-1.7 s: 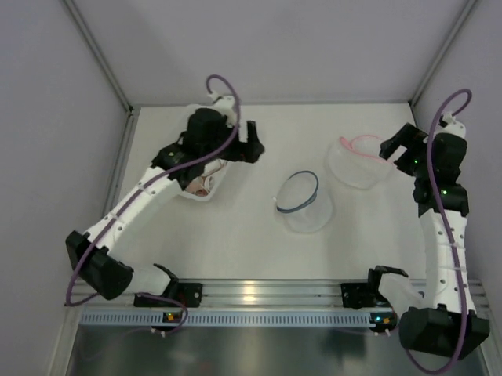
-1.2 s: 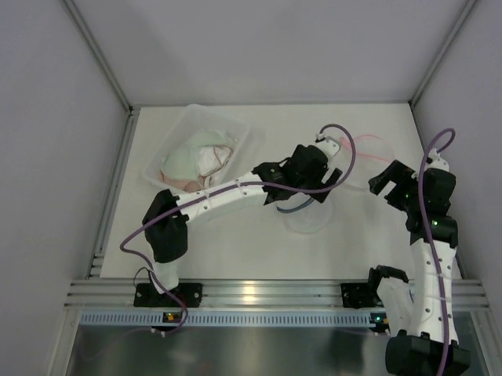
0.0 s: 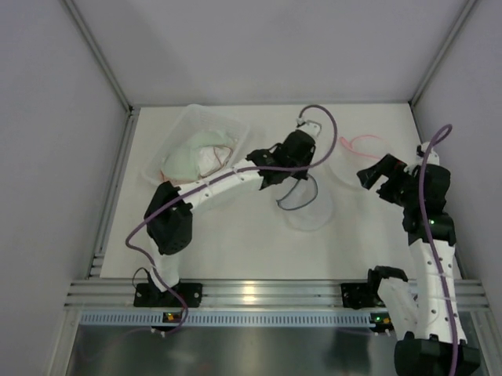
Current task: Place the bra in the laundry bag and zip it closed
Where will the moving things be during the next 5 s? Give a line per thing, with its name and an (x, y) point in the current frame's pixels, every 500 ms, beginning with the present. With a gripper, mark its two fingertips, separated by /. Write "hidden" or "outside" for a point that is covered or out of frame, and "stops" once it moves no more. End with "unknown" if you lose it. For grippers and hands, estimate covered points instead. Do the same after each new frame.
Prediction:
blue-trimmed mesh laundry bag: (305, 201) (297, 197) (289, 195) (289, 195) (292, 196) (291, 186) (293, 182) (306, 195) (312, 195) (313, 194) (319, 195)
robot's left gripper: (305, 167)/(305, 167) (255, 157)/(272, 158) (258, 153)/(283, 157) (266, 185)/(289, 190) (281, 190)/(292, 192) (282, 186)/(282, 186) (273, 152)/(273, 152) (269, 170)/(269, 170) (206, 153)/(221, 149) (171, 135)/(189, 131) (179, 135)/(195, 136)
robot's right gripper: (358, 172)/(380, 184) (309, 183)/(334, 188) (307, 175)/(328, 177) (319, 183)/(319, 183) (320, 182)/(320, 182) (320, 182)/(320, 182) (326, 171)/(326, 171) (326, 176)/(326, 176) (324, 176)/(324, 176) (327, 172)/(327, 172) (326, 171)/(342, 173)

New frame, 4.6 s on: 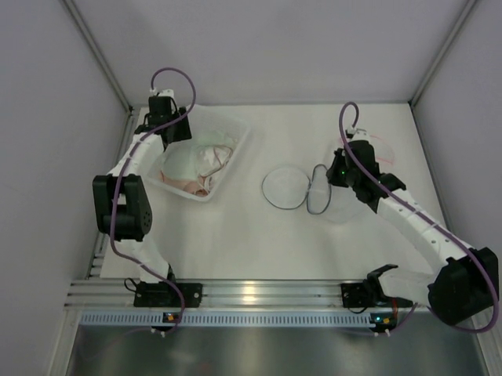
mint green bra: (195, 154) (195, 154) (195, 154) (194, 154) (194, 147) (195, 141) (197, 142) (199, 143) (202, 146) (208, 161) (209, 162)
robot's left gripper: (170, 136)/(188, 133) (179, 136)/(195, 137) (182, 140)/(196, 142) (192, 143)/(192, 143) (188, 121)/(188, 121) (188, 114)/(188, 114) (191, 121)/(191, 121) (194, 131)/(194, 131) (193, 112)/(193, 112) (192, 83)/(192, 83) (193, 126)/(217, 128)
robot's right gripper: (328, 173)/(329, 173) (326, 162)/(346, 166) (324, 153)/(349, 156) (321, 145)/(346, 148) (318, 135)/(343, 140) (313, 133)/(338, 138) (301, 138)/(326, 140) (300, 137)/(326, 139) (283, 137)/(306, 137) (250, 131)/(271, 114) (253, 133)/(275, 121)

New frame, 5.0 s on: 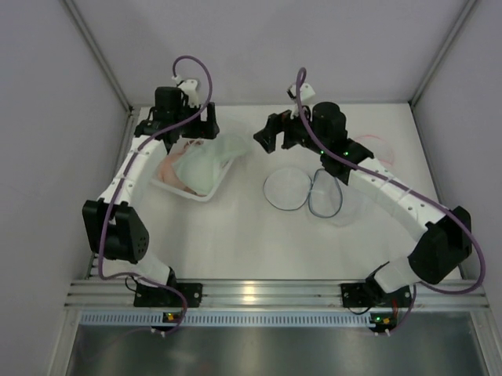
mint green bra: (209, 162) (209, 162) (207, 156) (202, 124) (204, 121) (207, 131) (204, 135) (205, 136) (200, 147) (210, 142) (204, 134)
robot's left gripper: (193, 128)/(218, 130) (200, 146)/(223, 154) (207, 155)/(212, 157) (196, 123)/(198, 124) (193, 112)/(195, 112) (201, 119)/(203, 120) (200, 123)/(202, 123) (180, 121)/(203, 124) (170, 116)/(196, 116) (183, 128)/(206, 129) (196, 124)/(197, 124)
robot's right gripper: (255, 134)/(277, 123) (275, 140)/(300, 131) (280, 141)/(306, 133) (267, 141)/(289, 133) (236, 134)/(257, 110) (212, 132)/(226, 104) (210, 113)/(216, 101) (206, 106)/(208, 105) (202, 118)/(204, 117) (209, 115)/(210, 114) (209, 115)/(212, 113)

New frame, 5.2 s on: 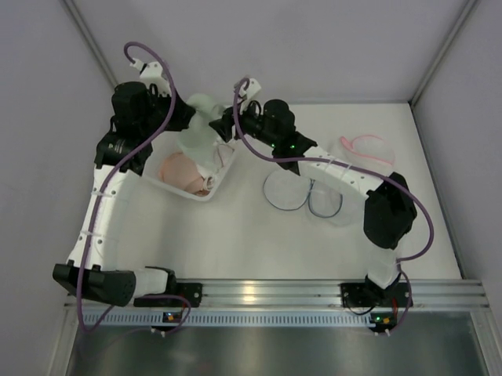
mint green bra: (201, 130) (199, 124) (204, 124) (203, 122) (202, 137) (204, 145) (208, 144) (220, 146) (231, 147) (233, 150) (234, 151)
robot's left gripper: (192, 110)/(193, 110) (188, 107)/(188, 107) (192, 109)/(193, 108) (192, 109)/(193, 109) (181, 115)/(192, 112) (164, 122)/(190, 115) (162, 121)/(189, 116) (177, 119)/(203, 124) (182, 128)/(206, 137) (193, 130)/(209, 140) (203, 130)/(216, 143)
robot's right gripper: (210, 122)/(222, 111) (239, 126)/(252, 109) (208, 134)/(213, 113) (193, 135)/(197, 115) (197, 138)/(197, 138) (200, 137)/(200, 137) (206, 135)/(206, 135) (225, 136)/(225, 136) (234, 141)/(234, 141) (241, 145)/(241, 144) (243, 148)/(243, 148)

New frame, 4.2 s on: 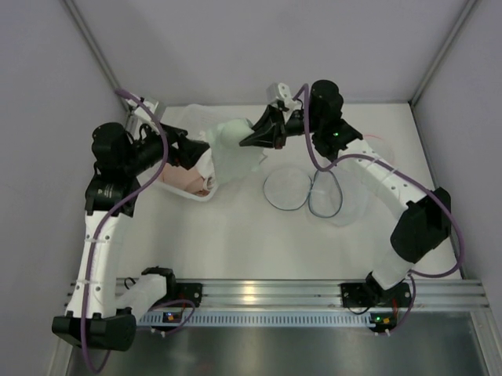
mint green bra: (233, 150) (234, 150) (235, 151) (235, 152) (236, 149) (237, 149) (236, 148) (237, 146) (236, 147) (230, 144) (219, 140)
robot's left gripper: (187, 132)/(208, 143) (197, 131)/(212, 141) (209, 133)/(215, 139) (212, 125)/(212, 125) (208, 119)/(209, 119) (197, 114)/(213, 108) (206, 121)/(216, 108) (209, 125)/(218, 112) (213, 121)/(216, 117) (216, 111)/(216, 111) (213, 100)/(213, 100)
robot's right gripper: (239, 142)/(239, 142) (242, 147)/(242, 147) (243, 147)/(243, 147) (241, 145)/(241, 145) (238, 142)/(238, 142) (239, 140)/(239, 140) (238, 141)/(238, 141) (238, 139)/(238, 139) (237, 140)/(237, 139) (237, 141)/(237, 136) (249, 144)/(254, 120)

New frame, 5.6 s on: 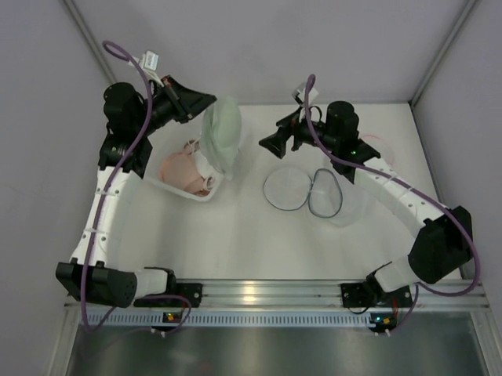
mint green bra: (221, 135) (250, 143) (262, 154) (268, 158) (261, 155) (249, 151) (269, 152) (296, 160) (300, 176) (300, 194) (298, 199)
blue-trimmed mesh laundry bag: (320, 195) (320, 195) (320, 195) (317, 195) (306, 194) (286, 193) (288, 192) (292, 191) (297, 192) stops
robot's left gripper: (215, 96)/(215, 96) (244, 109)/(244, 109) (263, 121)/(263, 121) (271, 129)/(271, 129) (256, 115)/(256, 115) (255, 108)/(255, 108) (276, 115)/(276, 115) (297, 123)/(297, 123) (309, 143)/(309, 143) (304, 172)/(304, 172) (321, 185)/(321, 185)
robot's right gripper: (260, 140)/(276, 123) (280, 129)/(304, 116) (320, 160)/(342, 158) (333, 181)/(339, 181) (313, 170)/(313, 170) (308, 181)/(308, 181) (314, 179)/(314, 179) (318, 177)/(318, 177) stops

